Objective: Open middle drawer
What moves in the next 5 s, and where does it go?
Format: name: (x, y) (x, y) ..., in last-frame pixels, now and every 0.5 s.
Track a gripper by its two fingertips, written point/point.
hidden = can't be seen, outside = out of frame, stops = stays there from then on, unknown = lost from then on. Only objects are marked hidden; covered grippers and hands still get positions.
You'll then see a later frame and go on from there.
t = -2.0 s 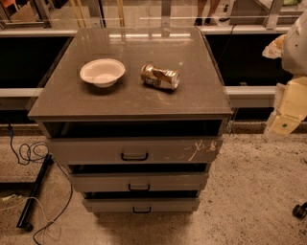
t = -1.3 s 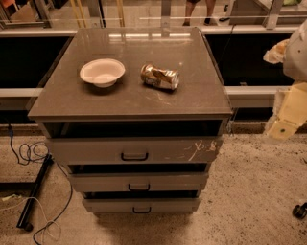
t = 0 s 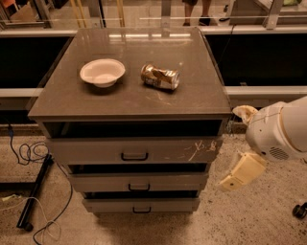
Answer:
robot gripper: (234, 111)/(218, 189) (224, 120)/(211, 195) (214, 133)/(203, 201) (207, 143)/(196, 208) (201, 153)/(190, 217) (194, 162)/(185, 225) (188, 169)/(178, 232) (185, 175)/(173, 233) (183, 175)/(171, 231) (180, 173)/(167, 227) (176, 169)/(164, 220)

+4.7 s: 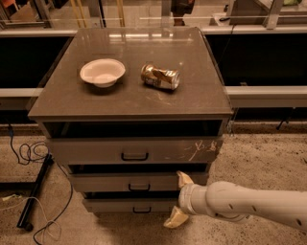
gray drawer with black handle: (138, 178) (138, 178) (138, 178) (138, 178) (138, 178) (138, 178) (138, 180) (138, 183) (138, 185) stops
robot gripper: (178, 172)/(165, 225) (175, 168)/(163, 218) (175, 166)/(163, 213) (177, 165)/(164, 210) (178, 164)/(166, 206) (170, 168)/(165, 194) (169, 173)/(166, 189) (169, 178)/(167, 188) (169, 182)/(168, 192) (169, 185)/(168, 195) (169, 185)/(167, 195)

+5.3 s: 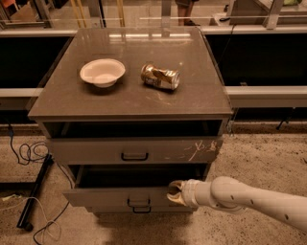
gray drawer with black handle: (138, 187) (138, 187) (138, 187) (138, 188) (137, 191) (137, 193) (137, 194) stops
robot gripper: (169, 185)/(167, 195) (171, 182)/(167, 203) (171, 182)/(167, 202) (170, 187)/(168, 198) (172, 194)/(170, 204) (170, 198)/(169, 209) (169, 200)/(168, 212) (169, 201)/(168, 213) (169, 201)/(167, 216) (168, 200)/(167, 226) (168, 202)/(167, 214)

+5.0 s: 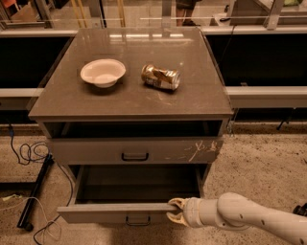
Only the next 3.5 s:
robot gripper: (168, 202)/(167, 214) (170, 210)/(169, 221) (171, 212)/(170, 223) (171, 212)/(171, 223) (172, 213)/(171, 223) (173, 212)/(171, 226) (174, 209)/(172, 235) (180, 193)/(184, 243)

